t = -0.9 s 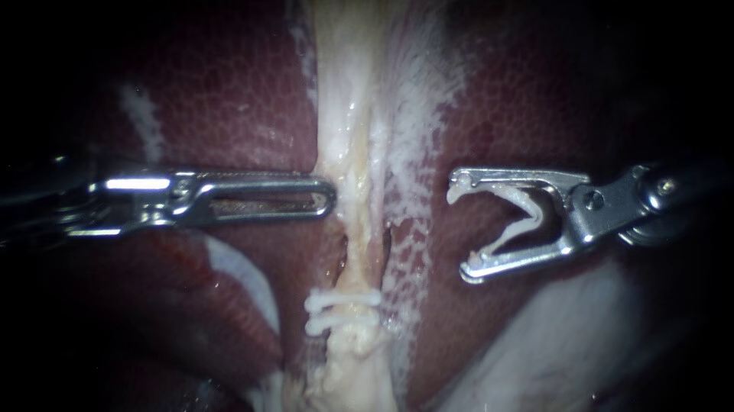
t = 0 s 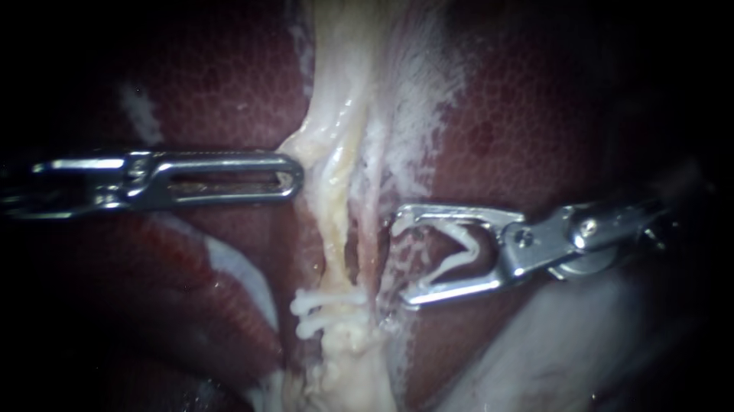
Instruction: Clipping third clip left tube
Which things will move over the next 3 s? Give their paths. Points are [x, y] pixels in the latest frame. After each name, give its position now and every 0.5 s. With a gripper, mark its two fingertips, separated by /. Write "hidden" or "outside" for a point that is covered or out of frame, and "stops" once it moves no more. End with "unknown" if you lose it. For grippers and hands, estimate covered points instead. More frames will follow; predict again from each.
white surgical clip: [438, 254] [382, 276] [342, 287] [334, 275] [326, 263] [319, 250] [314, 237]
pale yellowish tube: [335, 231] [323, 230] [320, 229] [322, 225] [325, 222] stops
right gripper: [398, 213]/[404, 301] [343, 238]/[347, 319] [304, 250]/[307, 336] [295, 239]/[300, 324] [285, 228]/[293, 312] [276, 221]/[285, 294] [269, 225]/[268, 253]

